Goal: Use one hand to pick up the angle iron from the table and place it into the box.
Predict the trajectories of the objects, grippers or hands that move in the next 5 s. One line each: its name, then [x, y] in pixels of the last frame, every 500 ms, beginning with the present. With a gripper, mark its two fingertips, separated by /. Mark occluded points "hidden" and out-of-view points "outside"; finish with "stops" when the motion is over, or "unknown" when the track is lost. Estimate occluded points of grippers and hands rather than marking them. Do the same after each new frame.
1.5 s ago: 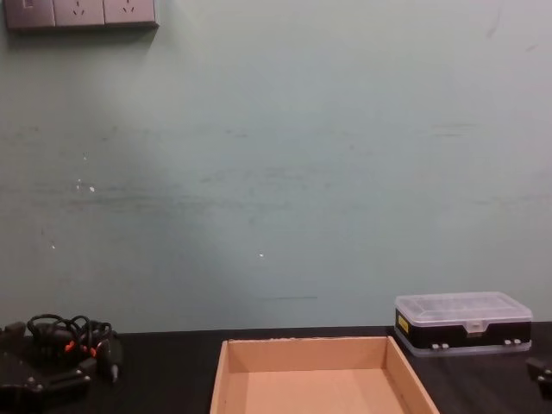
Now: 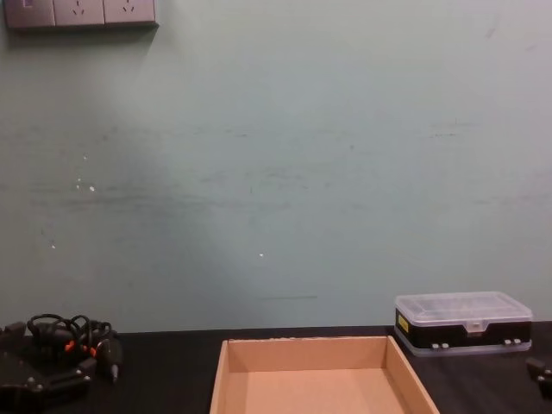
robot's right gripper: [533, 368]/outside [533, 368]/outside [550, 364]/outside outside outside outside outside outside outside outside outside

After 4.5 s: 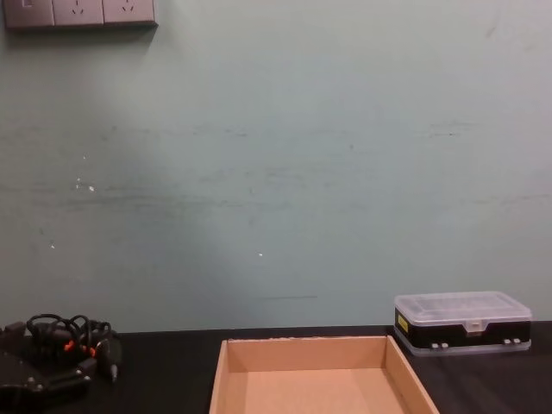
silver angle bracket: hidden hidden [512, 412] [441, 361] [401, 362] [362, 364] [346, 376] [347, 392] stops
robot's right gripper: outside outside outside/[495, 408] [430, 371]/[440, 348] [368, 355]/[382, 338] [337, 360]/[353, 344] [331, 371]/[348, 355] [325, 376]/[353, 349] [322, 380]/[358, 345] [339, 367]/[377, 329] [382, 405]/[423, 353]

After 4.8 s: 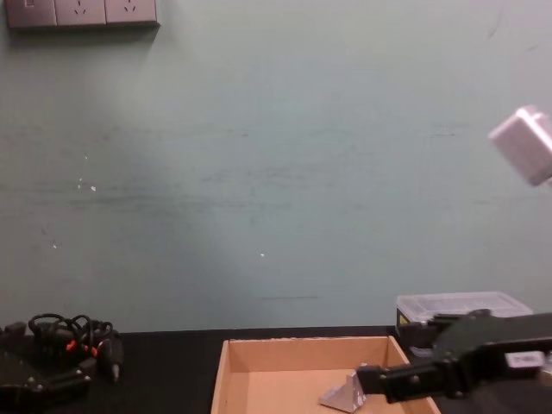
silver angle bracket: hidden hidden hidden hidden hidden hidden hidden hidden hidden [329, 372] [324, 384]
robot's right gripper: [364, 381]/[404, 336] outside outside outside outside outside outside outside [334, 403]/[356, 379] [301, 367]/[322, 348] [287, 374]/[308, 356]

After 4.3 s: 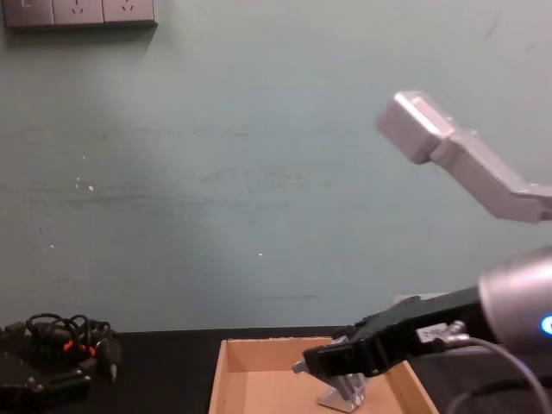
silver angle bracket: [331, 367] [326, 379] [321, 391] [317, 403] [315, 409] stops
robot's right gripper: [312, 361]/[334, 342] [289, 371]/[310, 353] [290, 391]/[310, 373] [290, 396]/[312, 377] [280, 405]/[322, 369] [273, 387]/[319, 347] [305, 395]/[349, 341] outside outside outside outside

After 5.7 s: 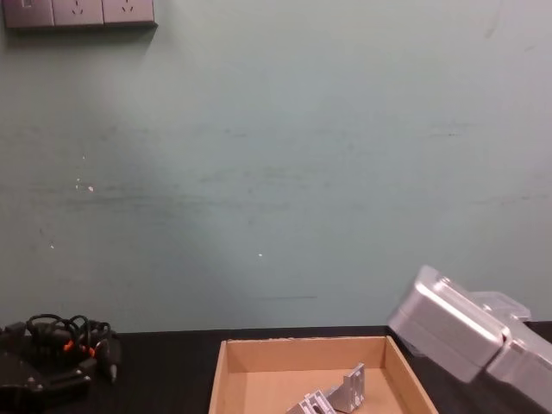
silver angle bracket: hidden hidden hidden hidden hidden hidden [322, 348] [323, 352] [317, 357] [309, 380] [309, 380]
robot's right gripper: outside outside outside outside outside [309, 376]/[333, 351] [296, 355]/[319, 336] [299, 363]/[322, 345] [294, 363]/[318, 344] [287, 370]/[327, 339] [289, 363]/[330, 331]

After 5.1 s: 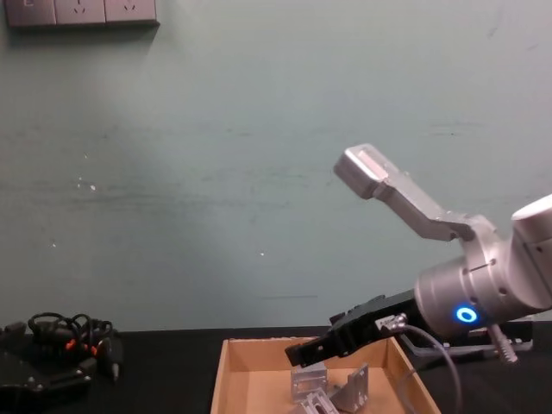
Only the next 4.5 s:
silver angle bracket: [351, 392] [351, 392] [351, 392] [351, 392] [351, 392] [351, 392] [351, 392] [377, 381] [403, 371] [424, 362]
robot's right gripper: [291, 358]/[332, 326] [318, 324]/[364, 292] [350, 342]/[401, 305] [353, 344]/[404, 306] [386, 353]/[438, 315] [516, 369]/outside [532, 369]/outside stops

